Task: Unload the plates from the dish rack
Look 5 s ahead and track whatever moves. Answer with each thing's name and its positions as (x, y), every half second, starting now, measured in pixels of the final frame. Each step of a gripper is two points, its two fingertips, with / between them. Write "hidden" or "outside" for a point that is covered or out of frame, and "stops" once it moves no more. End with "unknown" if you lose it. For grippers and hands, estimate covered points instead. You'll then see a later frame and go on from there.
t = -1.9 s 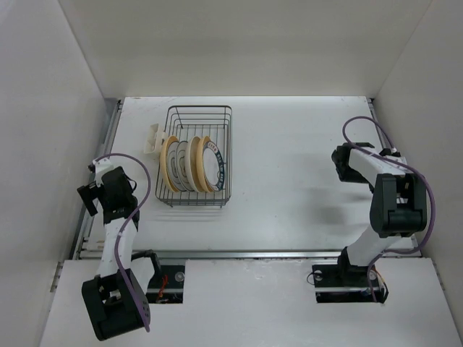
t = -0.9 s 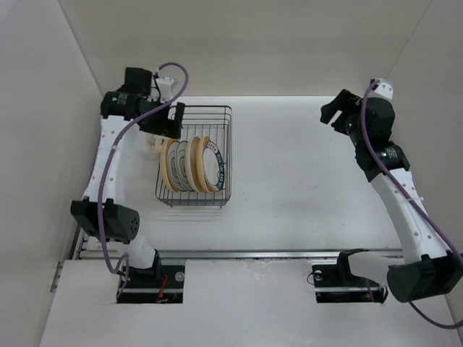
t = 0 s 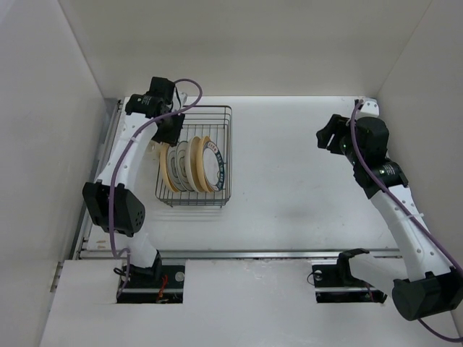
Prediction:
yellow plate: (171, 164) (169, 164) (170, 161) (171, 127) (183, 92) (232, 133) (241, 146) (258, 136) (293, 147) (292, 152) (291, 154)
robot's left gripper: (162, 142)/(173, 145) (163, 144)/(165, 144) (162, 136)/(164, 137) (153, 107)/(155, 108) (153, 69)/(155, 69) (211, 115)/(213, 115) (223, 125)/(224, 126) (199, 113)/(224, 120) (142, 124)/(171, 129) (157, 145)/(173, 149) (166, 156)/(172, 157)
robot's right gripper: (319, 132)/(335, 134) (319, 132)/(335, 135) (318, 133)/(334, 135) (316, 133)/(333, 135) (292, 132)/(313, 133) (267, 132)/(283, 132) (265, 144)/(265, 144) (286, 138)/(286, 138) (317, 157)/(317, 157) (305, 157)/(319, 169) (310, 140)/(326, 153)

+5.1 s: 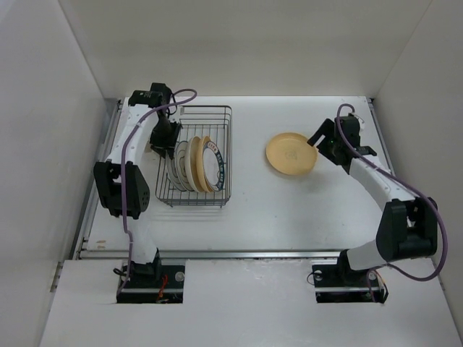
white plate with thin dark rim: (178, 166) (174, 152) (170, 100) (223, 119) (231, 116) (266, 125) (272, 185) (270, 195) stops
white plate with thin dark rim: (186, 166) (186, 166) (186, 166) (186, 166) (186, 166) (186, 166) (186, 166) (186, 166) (184, 152) (174, 101) (231, 128)
robot's left gripper: (167, 157)/(172, 158) (164, 144)/(166, 145) (155, 99)/(157, 99) (212, 118)/(213, 117) (213, 120)/(217, 118) (158, 118)/(187, 121) (153, 147)/(178, 154) (168, 159)/(179, 162) (175, 148)/(177, 148) (158, 98)/(160, 99) (218, 125)/(220, 125)
robot's right gripper: (310, 141)/(326, 153) (305, 140)/(322, 149) (277, 133)/(296, 135) (249, 133)/(259, 132) (248, 129)/(248, 129) (281, 139)/(281, 139) (286, 194)/(286, 194) (281, 202)/(289, 206) (285, 183)/(303, 191) (278, 161)/(294, 163) (261, 142)/(273, 143)

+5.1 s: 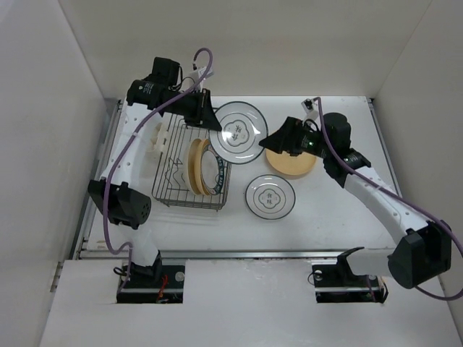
white plate with thin dark rim: (238, 132) (247, 136) (270, 141) (272, 177) (268, 196) stops
cream plate: (193, 166) (193, 166) (193, 166) (193, 166) (193, 166) (193, 166) (190, 165) (195, 121) (216, 95) (248, 122) (279, 126)
robot's left gripper: (221, 128)/(222, 128) (222, 135)/(224, 135) (211, 139)/(231, 146) (173, 133)/(200, 143) (169, 141)/(196, 152) (173, 147)/(191, 155) (180, 152)/(183, 153) (174, 109)/(177, 110) (192, 90)/(196, 90) (216, 115)/(219, 115) (193, 121)/(220, 129)
robot's right gripper: (260, 142)/(271, 143) (261, 141)/(261, 141) (288, 150)/(288, 150) (292, 194)/(292, 194) (281, 203)/(300, 207) (277, 191)/(296, 194) (280, 186)/(298, 189) (277, 172)/(297, 174) (250, 133)/(268, 134) (259, 129)/(259, 129) (294, 136)/(295, 137)

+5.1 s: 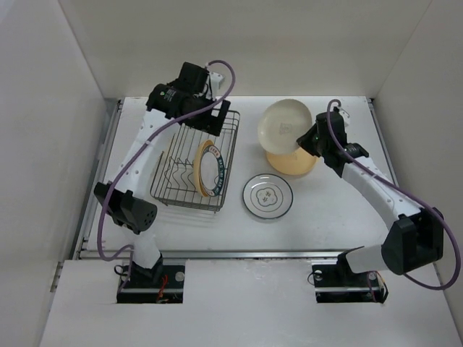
cream plate: (285, 127) (291, 145) (290, 150) stops
yellow plate: (205, 168) (205, 168) (205, 168) (203, 167) (204, 148) (211, 123) (225, 118) (246, 152) (261, 172) (273, 182) (280, 169)
white plate with green lettered rim: (212, 171) (212, 171) (212, 171) (211, 171) (215, 169) (217, 168) (217, 168) (217, 168) (217, 168) (217, 166) (215, 158)
robot's left gripper: (192, 122)/(219, 133) (182, 131)/(206, 148) (181, 131)/(205, 148) (198, 146)/(200, 147) (193, 124)/(195, 125) (189, 91)/(191, 92) (202, 104)/(204, 104) (218, 125)/(220, 126) (195, 126)/(221, 135) (188, 144)/(213, 154) (203, 156)/(208, 159)
robot's right gripper: (298, 140)/(300, 141) (300, 150)/(311, 159) (302, 156)/(319, 168) (302, 158)/(319, 170) (301, 156)/(318, 167) (275, 139)/(292, 142) (263, 136)/(276, 137) (260, 143)/(261, 143) (282, 149)/(282, 149) (299, 179)/(300, 180) (313, 158)/(313, 159)

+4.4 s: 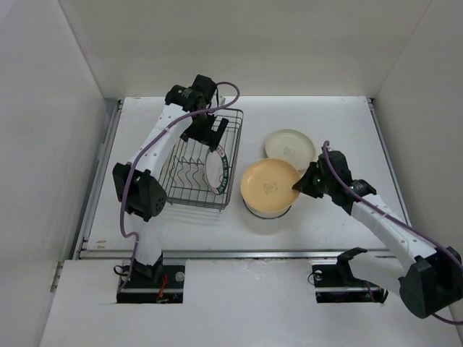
yellow plate: (271, 186) (278, 173) (285, 160) (291, 148) stops
white plate with green lettered rim: (217, 168) (215, 160) (214, 152) (215, 143) (256, 179) (262, 191) (266, 194) stops
wire dish rack: (200, 157) (200, 157) (199, 157) (199, 158) (199, 158) (199, 158) (199, 158) (198, 157) (194, 154) (186, 150) (184, 149)
robot's left gripper: (188, 141)/(213, 151) (197, 153)/(209, 158) (205, 156)/(207, 157) (206, 130)/(208, 131) (252, 160)/(253, 161) (246, 171)/(263, 180) (190, 126)/(216, 139) (140, 165)/(165, 169) (158, 177)/(159, 177) (150, 179)/(151, 179) (139, 171)/(153, 168)
robot's right gripper: (294, 186)/(294, 186) (311, 163)/(312, 163) (304, 143)/(319, 154) (306, 146)/(322, 157) (312, 143)/(328, 155) (313, 148)/(329, 159) (312, 149)/(328, 160) (311, 154)/(327, 164) (311, 156)/(327, 166) (318, 153)/(334, 165) (334, 141)/(354, 156)

